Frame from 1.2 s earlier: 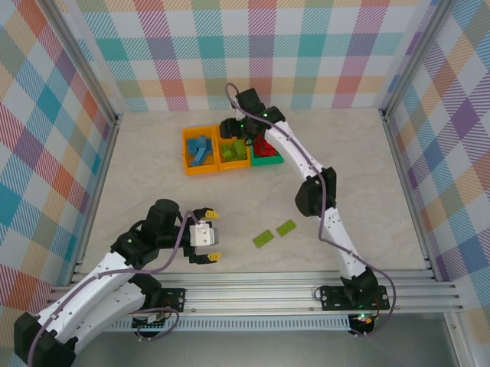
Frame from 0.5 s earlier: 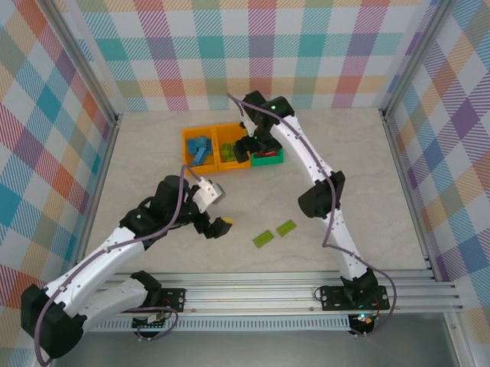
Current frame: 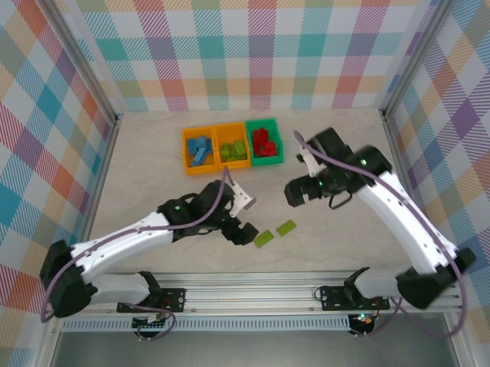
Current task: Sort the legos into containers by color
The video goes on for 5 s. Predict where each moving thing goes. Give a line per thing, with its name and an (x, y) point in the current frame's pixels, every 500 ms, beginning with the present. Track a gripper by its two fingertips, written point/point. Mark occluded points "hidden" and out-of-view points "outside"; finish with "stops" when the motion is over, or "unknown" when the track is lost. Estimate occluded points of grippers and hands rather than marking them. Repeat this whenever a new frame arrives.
green lego brick: (263, 239) (263, 239) hidden hidden hidden hidden hidden (233, 144) stops
robot's left gripper: (237, 212)/(254, 231) (253, 225)/(275, 239) (257, 235)/(270, 248) (259, 237)/(264, 241) (237, 177)/(244, 178) (229, 142)/(237, 141) (227, 142)/(241, 141) (216, 188)/(231, 210) (223, 238)/(221, 269) (226, 241)/(220, 272) (225, 231)/(222, 263)
robot's right gripper: (292, 196)/(321, 186) (303, 227)/(331, 226) (304, 225)/(332, 225) (302, 225)/(329, 226) (294, 220)/(320, 221) (294, 223)/(319, 226) (293, 223)/(316, 228) (282, 229)/(306, 240) (277, 225)/(298, 234) (282, 229)/(295, 235) (281, 221)/(288, 223)

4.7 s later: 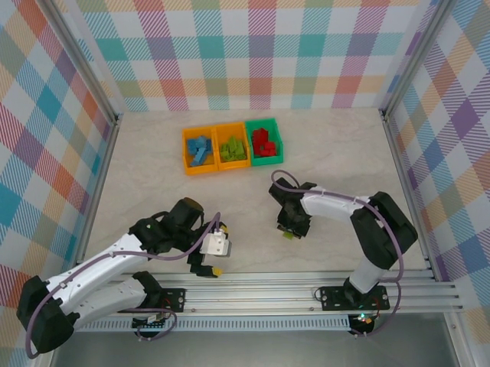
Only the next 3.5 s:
green lego brick: (290, 231) hidden hidden hidden (229, 157) stops
robot's left gripper: (227, 239)/(222, 270) (214, 209)/(221, 241) (209, 207)/(219, 237) (210, 209)/(219, 239) (208, 206)/(220, 234) (160, 194)/(190, 196) (148, 196)/(175, 193) (158, 185)/(182, 183)
robot's right gripper: (286, 231)/(293, 234) (259, 192)/(266, 193) (241, 153)/(248, 153) (229, 146)/(243, 146) (258, 166)/(276, 164) (323, 190)/(352, 190) (329, 184)/(354, 186) (326, 178)/(351, 179)

